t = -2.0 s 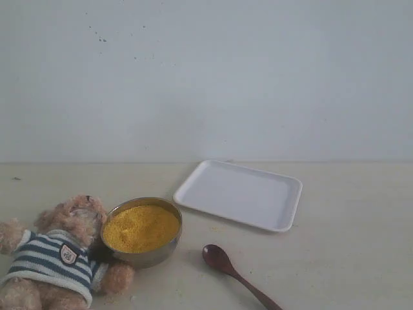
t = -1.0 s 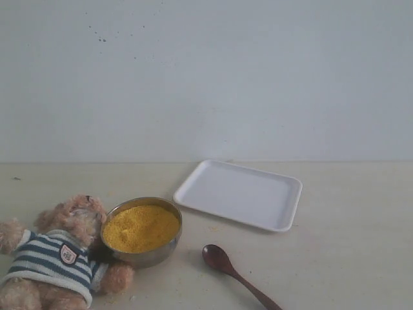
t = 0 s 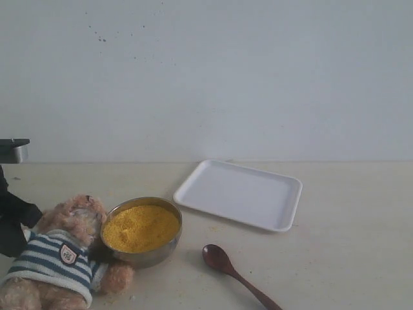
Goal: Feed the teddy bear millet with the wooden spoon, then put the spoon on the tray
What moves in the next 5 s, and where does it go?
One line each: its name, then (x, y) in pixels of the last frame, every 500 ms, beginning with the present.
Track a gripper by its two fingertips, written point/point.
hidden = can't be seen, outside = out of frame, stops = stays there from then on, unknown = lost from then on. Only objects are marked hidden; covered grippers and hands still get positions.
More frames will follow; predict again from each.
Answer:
teddy bear in striped sweater: (57, 258) (57, 258) (57, 258) (57, 258) (57, 259) (57, 260) (58, 260) (53, 253) (36, 235) (49, 213) (47, 183)
robot's left gripper: (26, 250)/(29, 250) (7, 229)/(10, 229) outside/(30, 227) outside/(33, 233) outside/(49, 254) (3, 262)/(65, 259) (35, 258)/(91, 250) (57, 279)/(83, 274) (15, 251)/(37, 243) (49, 231)/(66, 218) (50, 193)/(60, 177)

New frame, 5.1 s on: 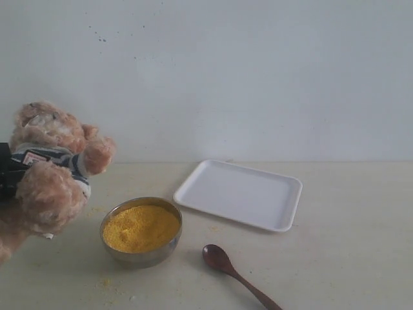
teddy bear in striped sweater: (44, 176) (46, 189) (52, 195) stops
robot's left gripper: (52, 191)/(62, 175) (59, 204)/(68, 188) (67, 208)/(74, 191) stops
robot's right gripper: outside outside outside outside (376, 164)/(379, 163) (307, 243)/(310, 242) (280, 258)/(307, 241) (272, 255)/(323, 224) (303, 219)/(311, 220) (321, 178)/(323, 178) (311, 213)/(312, 212)

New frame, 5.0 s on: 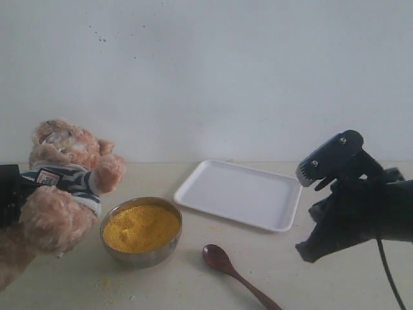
teddy bear in striped sweater: (52, 196) (52, 196) (52, 196) (52, 196) (47, 193) (42, 190) (39, 206) (39, 215) (39, 222) (35, 226) (35, 226)
dark wooden spoon: (240, 277) (240, 277) (240, 277) (240, 277) (260, 232) (280, 188) (199, 234) (172, 213) (174, 173) (175, 221) (161, 230)
robot's left gripper: (67, 208)/(75, 193) (67, 208)/(75, 194) (67, 208)/(75, 194) (67, 208)/(75, 194) (67, 208)/(75, 194) (53, 204)/(60, 189) (40, 224)/(52, 211) (49, 232)/(60, 219) (41, 239)/(53, 224) (33, 242)/(46, 228) (33, 242)/(46, 227)
robot's right gripper: (311, 213)/(312, 212) (266, 300)/(290, 273) outside/(279, 293) outside/(277, 306) (266, 306)/(273, 298) (300, 225)/(307, 224) (237, 282)/(242, 283) (203, 213)/(214, 206) (204, 190)/(206, 178) (200, 229)/(201, 217) (186, 240)/(189, 228)

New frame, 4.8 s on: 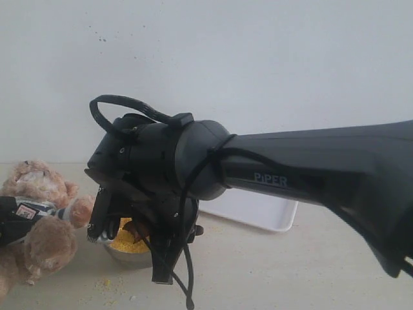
teddy bear in striped sweater: (35, 226) (35, 226) (35, 226) (35, 226) (36, 225) (37, 224) (39, 220) (43, 212) (47, 243) (58, 272) (59, 273)
dark wooden spoon: (161, 229) (160, 231) (168, 232) (176, 217) (177, 212) (177, 227) (175, 228) (187, 218) (191, 219) (188, 201) (165, 159)
robot's left gripper: (33, 242)/(46, 228) (34, 242)/(47, 227) (34, 242)/(47, 227) (34, 241)/(47, 227) (36, 239)/(49, 226) (38, 238)/(50, 224) (42, 233)/(53, 220) (55, 223)/(63, 209) (51, 265)/(61, 247) outside/(68, 296) outside/(68, 297)
robot's right gripper: (187, 240)/(189, 227) (184, 245)/(187, 233) (192, 249)/(197, 238) (199, 239)/(205, 228) (200, 228)/(206, 218) (198, 244)/(204, 234) (195, 245)/(202, 236) (204, 236)/(212, 228) (212, 235)/(221, 229) (213, 220)/(221, 213) (197, 178)/(207, 172)

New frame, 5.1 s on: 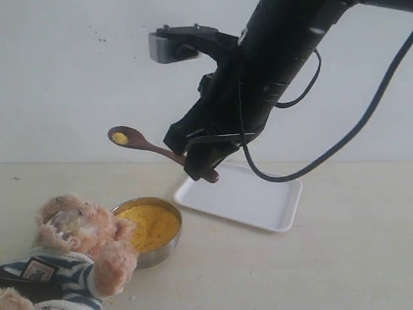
teddy bear in striped sweater: (59, 274) (59, 274) (59, 274) (59, 274) (59, 274) (59, 274) (59, 274) hidden hidden (45, 223) (31, 196)
dark wooden spoon: (160, 151) (142, 171) (123, 190) (103, 205) (110, 200) (103, 194) hidden (129, 180) (142, 151) (157, 115) (129, 126)
robot's left gripper: outside/(68, 297) outside/(68, 295) outside/(68, 295) outside/(68, 295) outside/(68, 295) outside/(68, 295) outside/(69, 299) outside/(69, 297) outside/(69, 297) (57, 257)/(61, 236) (37, 205)/(45, 187)
robot's right gripper: (188, 175)/(198, 170) (152, 225)/(161, 212) (161, 215)/(168, 200) (147, 223)/(152, 206) (155, 215)/(159, 199) (148, 202)/(150, 186) (129, 187)/(129, 169) (180, 209)/(181, 193) (209, 190)/(212, 172) (234, 168)/(241, 154) (168, 160)/(174, 149)

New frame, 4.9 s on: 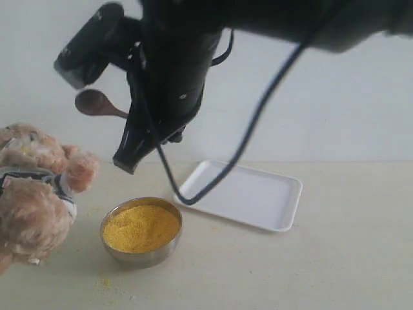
teddy bear in striped sweater: (31, 195) (30, 199) (28, 201) (26, 198) (26, 195) (28, 194) (28, 194) (29, 195) (33, 206) (40, 238) (49, 267)
dark wooden spoon: (125, 116) (144, 163) (161, 203) (166, 227) (163, 233) (165, 230) (177, 208) (172, 207) (183, 203) (192, 185) (211, 198)
robot's left gripper: (35, 216)/(43, 197) (39, 209)/(48, 192) (31, 222)/(40, 207) (29, 216)/(37, 202) (31, 214)/(38, 199) (35, 213)/(41, 199) (36, 213)/(42, 199) (36, 214)/(43, 200) (39, 220)/(46, 207) (49, 265)/(55, 248) (50, 305)/(57, 284)
robot's right gripper: (161, 143)/(168, 132) (169, 201)/(174, 190) (176, 215)/(182, 204) (191, 247)/(197, 235) (181, 252)/(188, 241) (185, 246)/(191, 235) (197, 223)/(203, 213) (193, 219)/(198, 208) (200, 226)/(207, 216) (214, 203)/(222, 196) (234, 211)/(242, 203)

